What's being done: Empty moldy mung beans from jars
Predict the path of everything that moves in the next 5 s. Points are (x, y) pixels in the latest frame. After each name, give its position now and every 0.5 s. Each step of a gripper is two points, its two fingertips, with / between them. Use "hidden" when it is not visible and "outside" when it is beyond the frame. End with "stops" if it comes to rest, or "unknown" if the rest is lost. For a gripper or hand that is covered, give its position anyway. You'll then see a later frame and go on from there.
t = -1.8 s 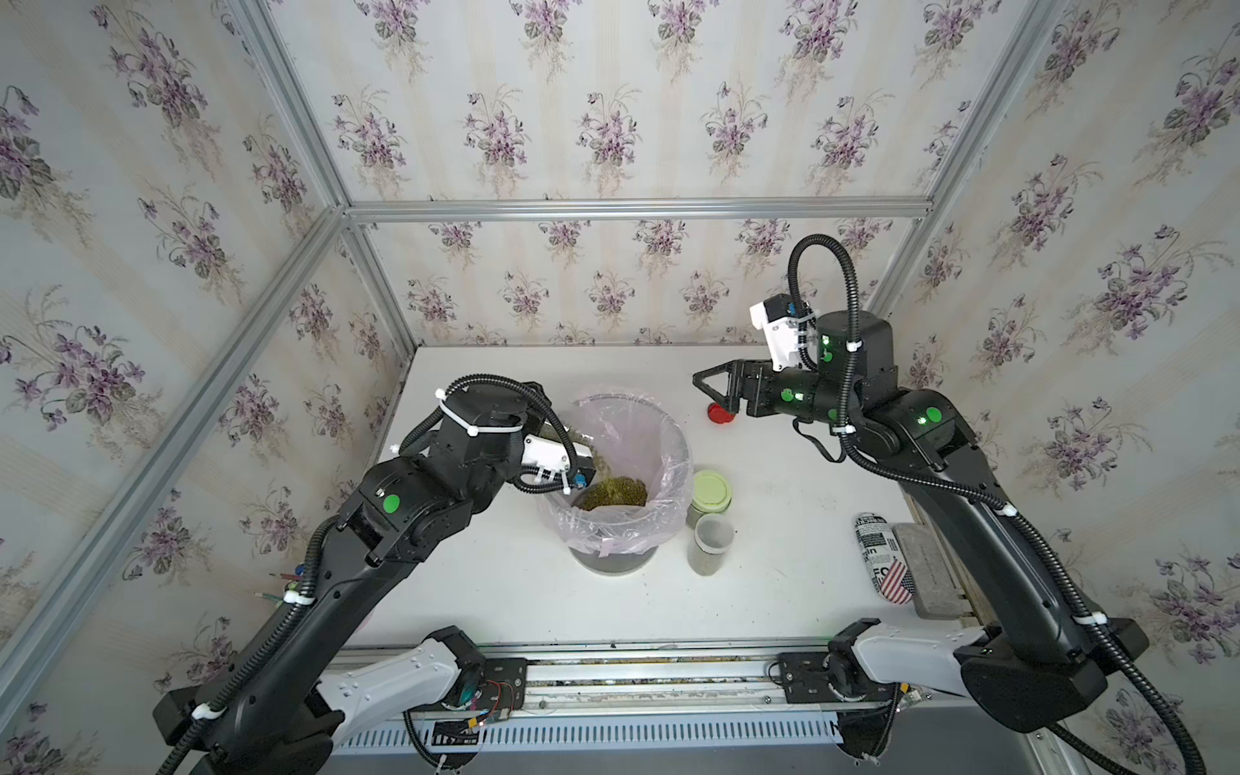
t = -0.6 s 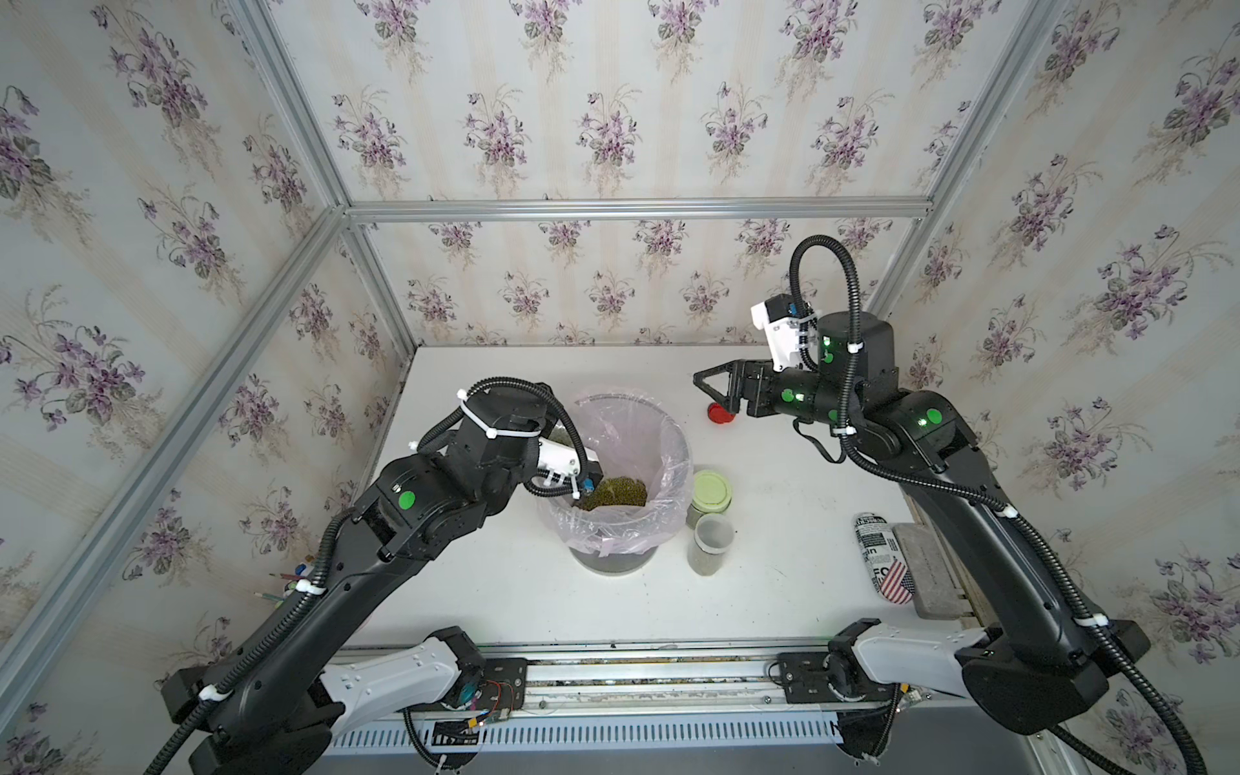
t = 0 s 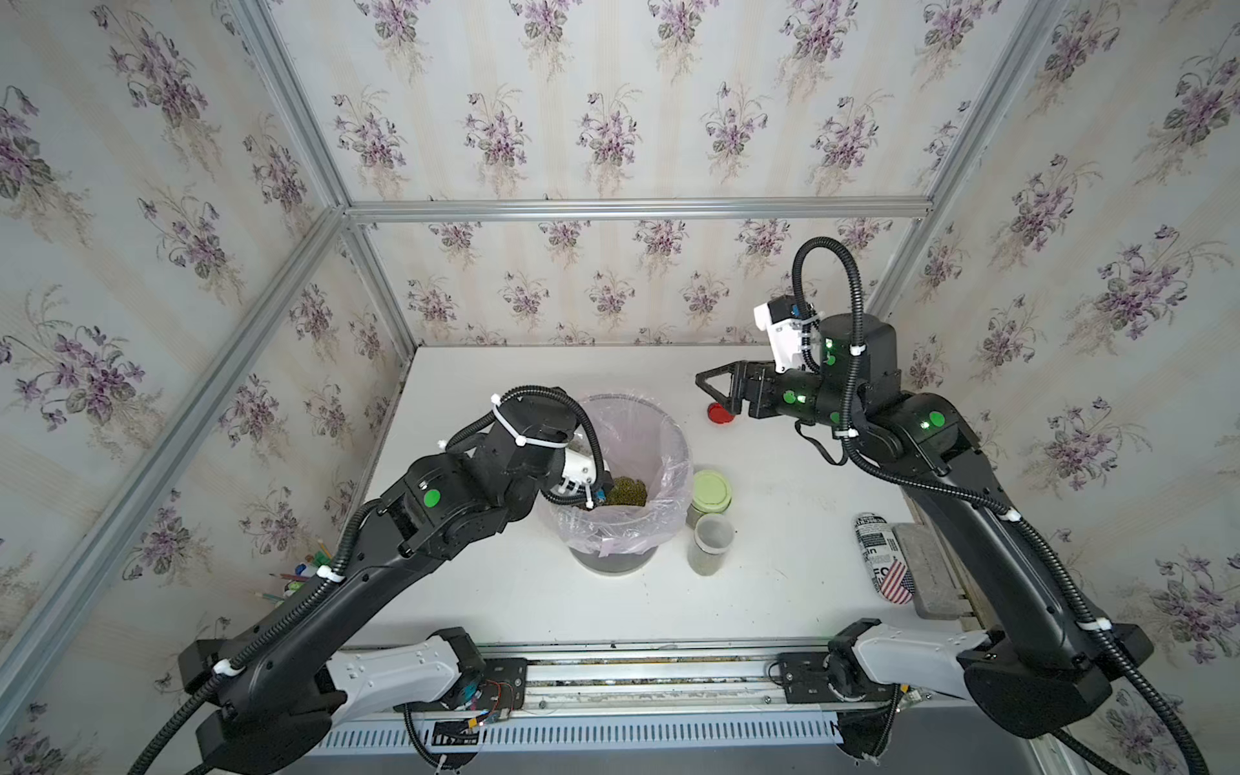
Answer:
clear empty jar: hidden hidden hidden hidden (579, 442) (587, 435) (595, 418) (607, 395) (617, 373) (621, 366) (624, 362)
robot's left gripper: (561, 393)/(533, 428) (560, 389)/(531, 424) (560, 386)/(533, 423) (561, 387)/(543, 429) (560, 378)/(557, 425) (569, 390)/(574, 438) (564, 380)/(581, 429) (583, 385)/(609, 429) (606, 379)/(632, 418) (617, 375)/(641, 412) (626, 374)/(648, 409)
robot's right gripper: (700, 378)/(732, 376) (699, 379)/(731, 377) (698, 379)/(731, 377) (699, 378)/(731, 376) (702, 376)/(735, 374) (701, 375)/(734, 374) (697, 377)/(728, 374) (687, 390)/(705, 379) (682, 385)/(687, 369) (650, 388)/(657, 368) (628, 378)/(637, 356)

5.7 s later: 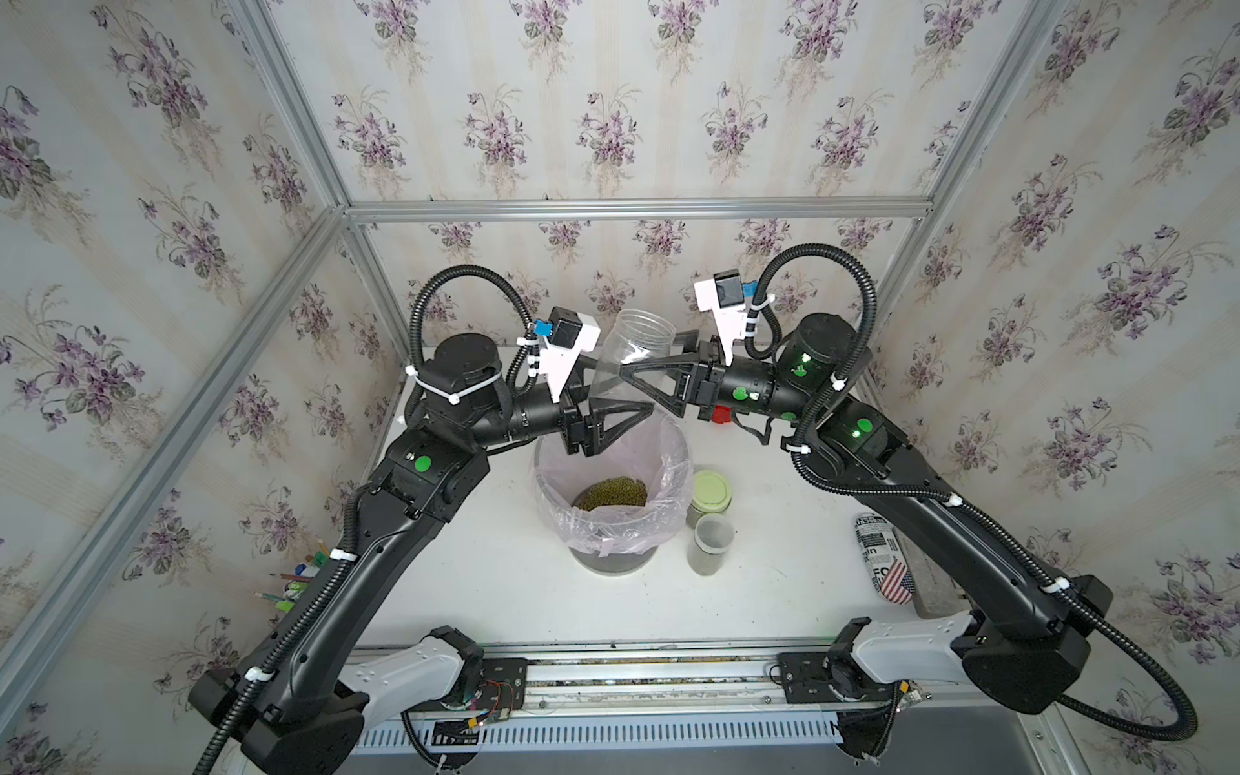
clear empty jar: (628, 356) (634, 354) (641, 351) (669, 346) (730, 340) (770, 357) (787, 379) (781, 398) hidden hidden hidden
robot's left gripper: (631, 374)/(651, 408) (625, 368)/(654, 411) (608, 366)/(642, 412) (554, 368)/(605, 408) (439, 382)/(510, 382) (444, 401)/(513, 400) stops
robot's right gripper: (623, 370)/(631, 350) (624, 369)/(632, 349) (626, 366)/(638, 347) (639, 345)/(663, 328) (700, 330)/(736, 325) (743, 358)/(781, 362) (773, 370)/(810, 379) (763, 392)/(798, 401) (755, 398)/(787, 406) (753, 400)/(784, 409) (741, 399)/(771, 405)

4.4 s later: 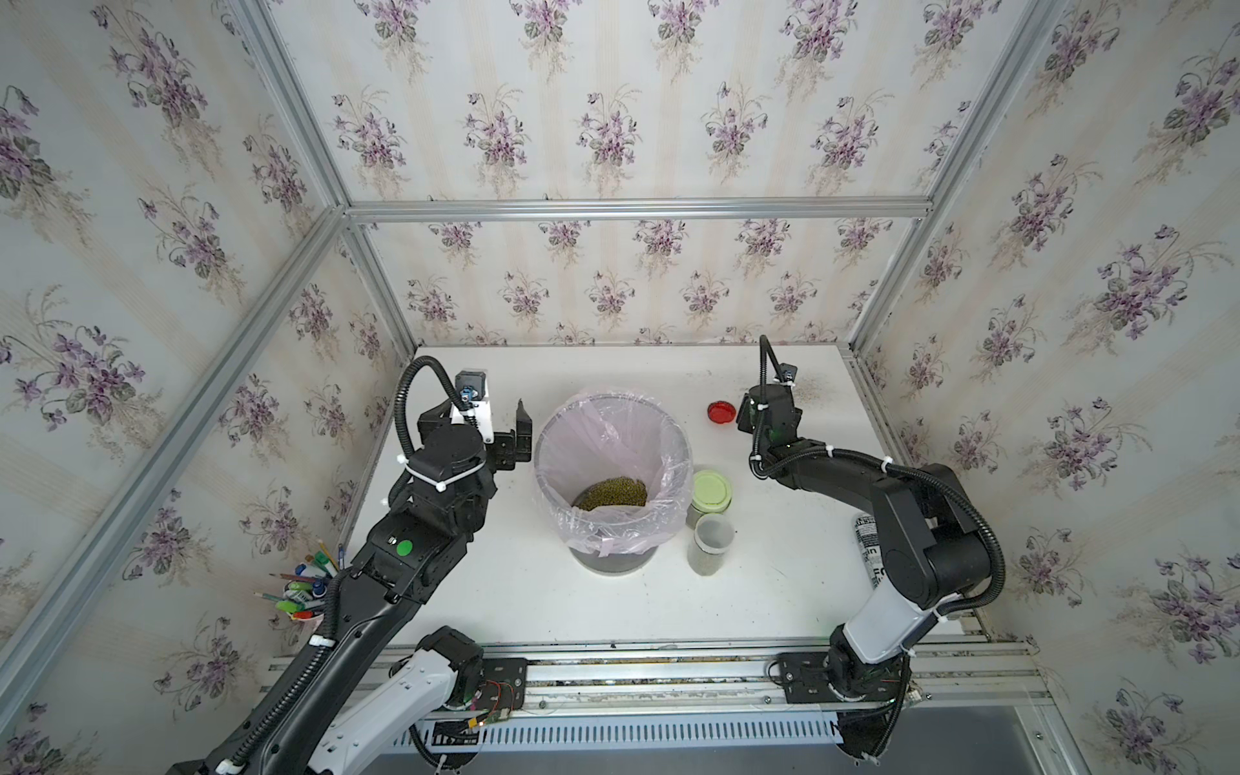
robot's right gripper: (752, 398)/(783, 407) (746, 395)/(776, 402) (741, 426)/(771, 431) (739, 424)/(768, 428) (737, 426)/(773, 431) (737, 421)/(775, 427) (744, 418)/(783, 424) (745, 420)/(785, 426) (750, 416)/(790, 421) (752, 415)/(792, 421) (755, 402)/(797, 409)

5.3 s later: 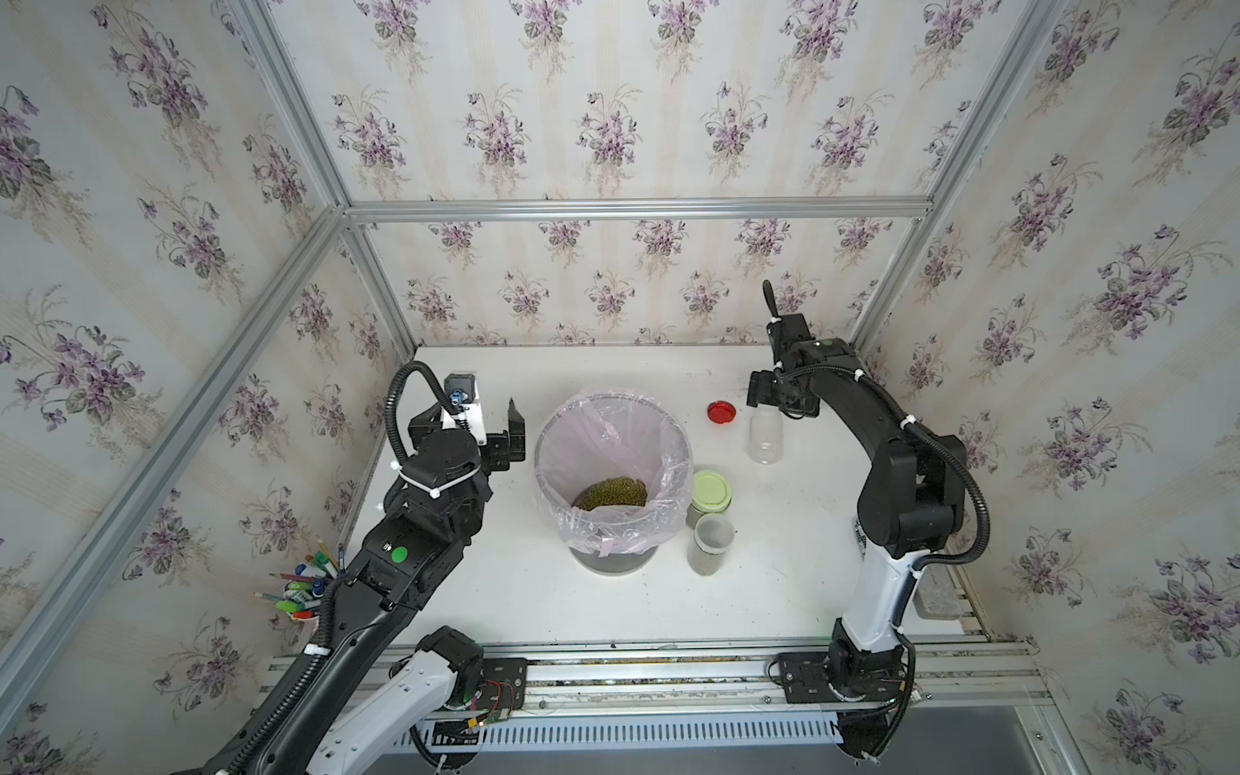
robot's left gripper: (442, 404)/(509, 403) (396, 425)/(469, 413) (379, 428)/(449, 403) (360, 427)/(432, 398) (392, 389)/(467, 376) (419, 386)/(491, 380) (417, 385)/(488, 376) (426, 393)/(495, 384) stops
robot's right gripper: (756, 401)/(797, 409) (754, 380)/(794, 392) (770, 375)/(818, 393) (778, 367)/(826, 385) (793, 370)/(844, 389) (757, 394)/(809, 404) (716, 465)/(767, 464) (701, 506)/(750, 503) (697, 530)/(748, 527) (691, 534)/(741, 532) (689, 538)/(738, 535)

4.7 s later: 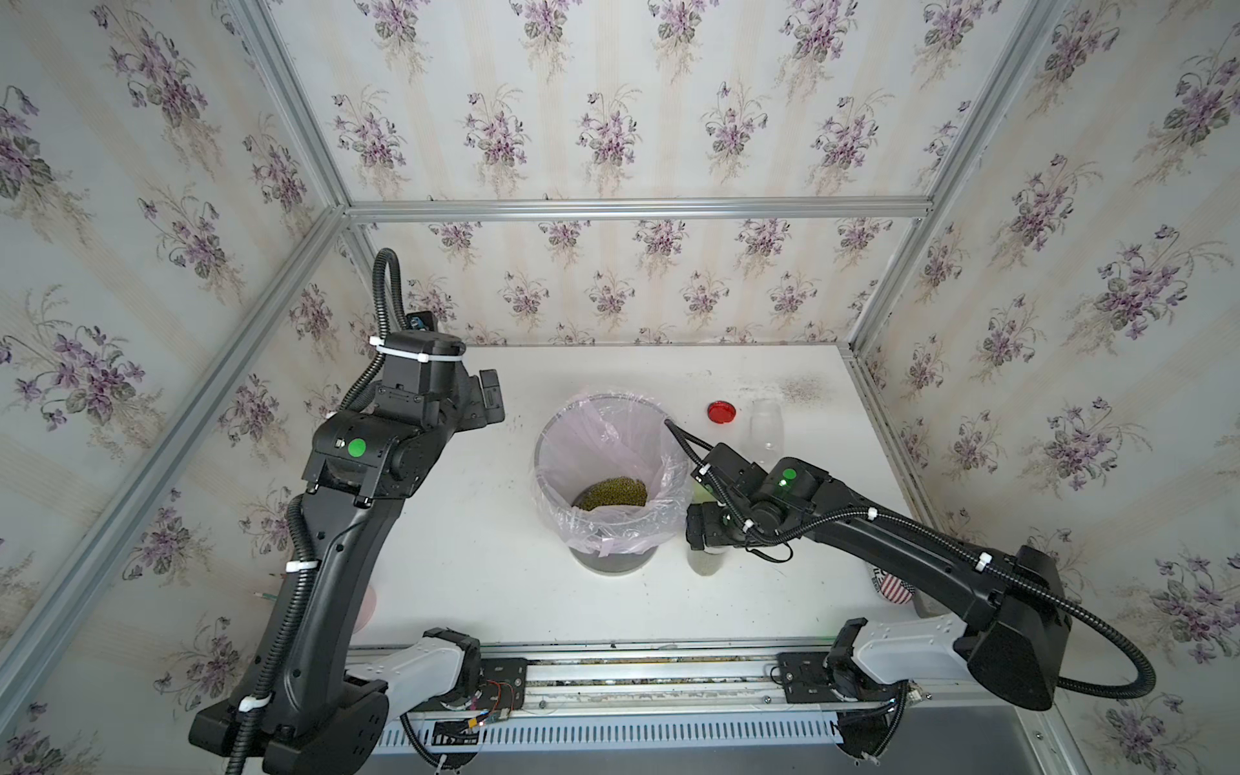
open jar with mung beans: (709, 544) (709, 544) (709, 544) (709, 544) (709, 544) (710, 545) (713, 546) (716, 542) (725, 537) (748, 524) (768, 503)
robot's right gripper: (691, 536)/(741, 534) (689, 539)/(737, 537) (689, 540)/(734, 537) (691, 542)/(733, 539) (694, 542)/(730, 540) (698, 542)/(731, 541) (703, 546)/(736, 544) (709, 538)/(741, 536) (714, 533)/(747, 531) (750, 525)/(784, 528) (770, 500)/(805, 507)

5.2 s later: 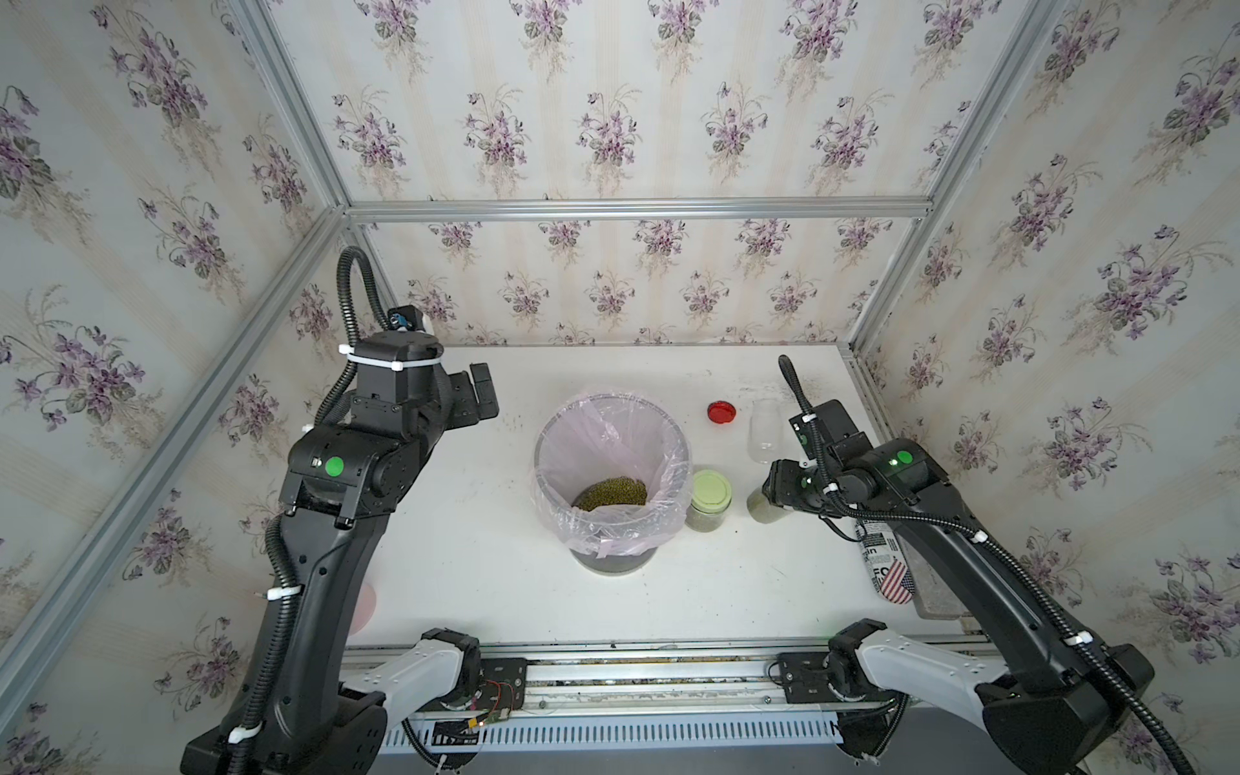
open jar with mung beans: (775, 496) (773, 464) (770, 443) (762, 409) (756, 376) (739, 359) (709, 358) (676, 359) (656, 380) (649, 400) (642, 414)
robot's left gripper: (415, 389)/(483, 376) (410, 381)/(480, 371) (411, 384)/(482, 376) (425, 377)/(494, 373) (438, 364)/(506, 364) (491, 350)/(550, 355) (551, 363)/(605, 398) (568, 387)/(609, 447) (589, 378)/(621, 444) (594, 380)/(625, 444) (602, 396)/(630, 461)
robot's right gripper: (769, 490)/(803, 497) (768, 457)/(803, 464) (767, 438)/(801, 444) (760, 404)/(794, 410) (753, 372)/(786, 377) (740, 352)/(771, 356) (718, 351)/(744, 354) (687, 352)/(710, 353) (665, 375)/(689, 373) (655, 395)/(680, 392) (644, 407)/(670, 403)

